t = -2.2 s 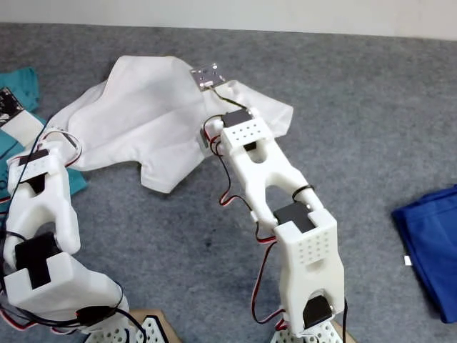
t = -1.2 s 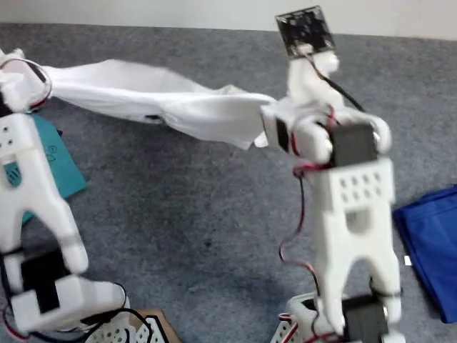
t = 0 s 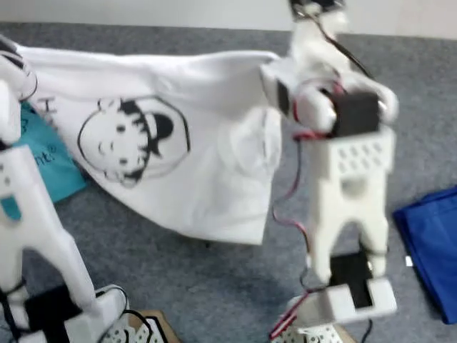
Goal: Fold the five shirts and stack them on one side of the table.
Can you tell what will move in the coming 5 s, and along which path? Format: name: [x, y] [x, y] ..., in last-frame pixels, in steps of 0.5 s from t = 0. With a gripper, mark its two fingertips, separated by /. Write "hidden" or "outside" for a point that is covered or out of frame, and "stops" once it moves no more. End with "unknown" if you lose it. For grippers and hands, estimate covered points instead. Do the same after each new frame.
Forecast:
white printed T-shirt: [164, 136] [175, 113] [180, 130] [181, 137] [181, 141] [181, 146] [181, 151] [179, 156] [177, 159] [175, 160] [174, 162]
left gripper: [21, 53]/[17, 57] [59, 39]/[54, 43] [84, 61]/[79, 64] [91, 85]/[86, 88] [94, 105]/[89, 107] [92, 127]/[87, 129] [90, 147]/[85, 149] [81, 160]/[76, 162] [73, 168]/[68, 170] [73, 170]/[68, 172] [75, 174]/[69, 177]
right gripper: [276, 63]/[282, 61] [264, 34]/[271, 33] [267, 61]/[273, 61] [268, 82]/[274, 81] [265, 91]/[270, 90] [261, 102]/[267, 100] [261, 117]/[267, 115] [261, 133]/[267, 131] [258, 145]/[264, 144] [256, 162]/[262, 160] [258, 169]/[265, 166]

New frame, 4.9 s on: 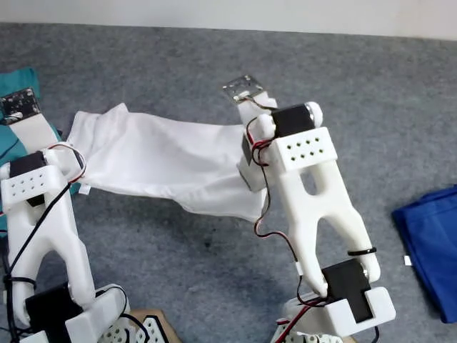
left gripper: [74, 174]/[69, 177] [79, 171]/[70, 177] [84, 168]/[70, 177] [89, 156]/[73, 166] [94, 138]/[78, 146] [100, 120]/[83, 127] [103, 124]/[87, 130] [110, 123]/[93, 128] [119, 117]/[100, 122] [124, 114]/[104, 119] [123, 123]/[109, 126]
right gripper: [257, 170]/[263, 168] [262, 164]/[272, 160] [268, 157]/[282, 153] [266, 148]/[282, 144] [260, 139]/[276, 135] [254, 129]/[270, 125] stops

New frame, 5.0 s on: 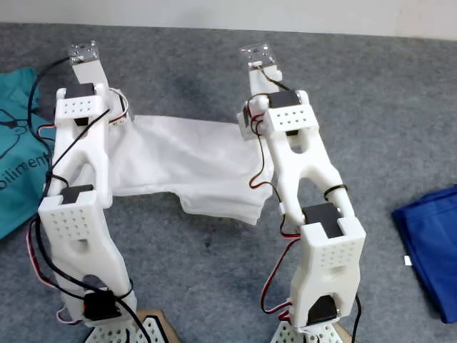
white printed T-shirt: [177, 163] [177, 163] [175, 162] [174, 161] [172, 162] [170, 162] [169, 162] [167, 162] [162, 160] stops
left gripper: [123, 123]/[109, 126] [116, 123]/[110, 124] [98, 117]/[93, 119] [91, 114]/[85, 116] [81, 116]/[76, 119] [74, 120]/[67, 123] [76, 125]/[68, 128] [75, 123]/[64, 128] [57, 106]/[38, 117] [67, 111]/[46, 121] [119, 128]/[96, 134]
right gripper: [254, 129]/[270, 126] [254, 129]/[270, 126] [249, 136]/[264, 132] [245, 132]/[260, 128] [246, 132]/[258, 129] [251, 137]/[260, 135] [263, 136]/[269, 135] [271, 136]/[277, 134] [270, 136]/[280, 134] [264, 137]/[278, 134] [264, 159]/[280, 156]

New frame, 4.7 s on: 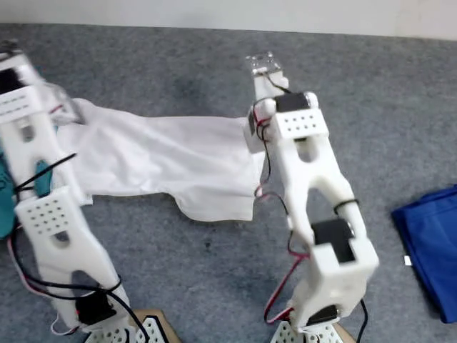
white printed T-shirt: [161, 159] [161, 159] [161, 159] [164, 154] [167, 148] [169, 145] stops
left gripper: [80, 117]/[59, 126] [144, 135]/[120, 139] [189, 143]/[165, 143] [198, 134]/[175, 134] [200, 121]/[176, 123] [200, 110]/[175, 114] [199, 108]/[173, 112] [197, 114]/[171, 117] [185, 128]/[161, 130] [173, 137]/[153, 138] [160, 139]/[148, 140]
right gripper: [260, 137]/[276, 134] [267, 174]/[283, 170] [267, 182]/[283, 177] [263, 164]/[279, 161] [259, 143]/[273, 140] [264, 124]/[280, 121] [267, 146]/[283, 142] [260, 187]/[276, 181] [254, 192]/[268, 187] [250, 196]/[264, 191] [251, 198]/[263, 193]

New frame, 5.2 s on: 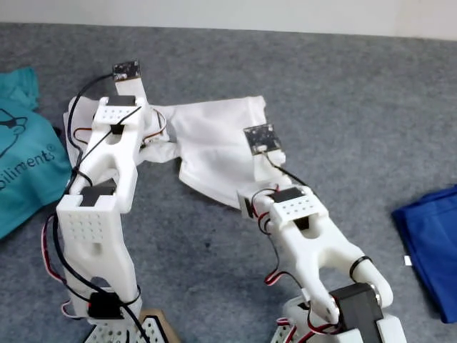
right gripper: [251, 199]/[263, 194] [254, 197]/[260, 194] [251, 184]/[257, 182] [257, 171]/[263, 169] [266, 169]/[271, 166] [254, 186]/[267, 182] [252, 186]/[263, 182] [250, 186]/[258, 183] [250, 181]/[257, 179] [253, 170]/[259, 167] [256, 159]/[261, 156]

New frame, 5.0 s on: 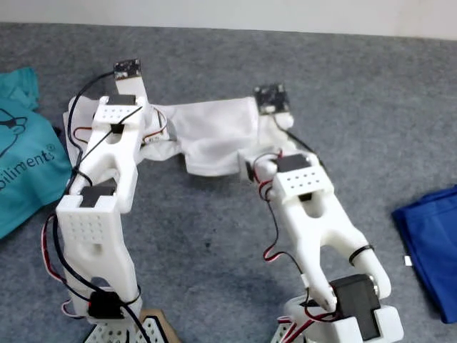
white printed T-shirt: [168, 138] [163, 133] stops
left gripper: [154, 139]/[146, 140] [177, 138]/[148, 139] [181, 141]/[149, 143] [183, 141]/[150, 143] [183, 141]/[150, 142] [183, 140]/[150, 141] [181, 133]/[149, 137] [164, 136]/[136, 143] stops
right gripper: [256, 159]/[261, 156] [262, 128]/[267, 127] [260, 104]/[266, 104] [263, 94]/[277, 94] [261, 110]/[276, 108] [256, 131]/[271, 129] [236, 157]/[253, 151] [220, 156]/[236, 149] [214, 138]/[228, 132] [210, 120]/[220, 116] [206, 117]/[214, 113]

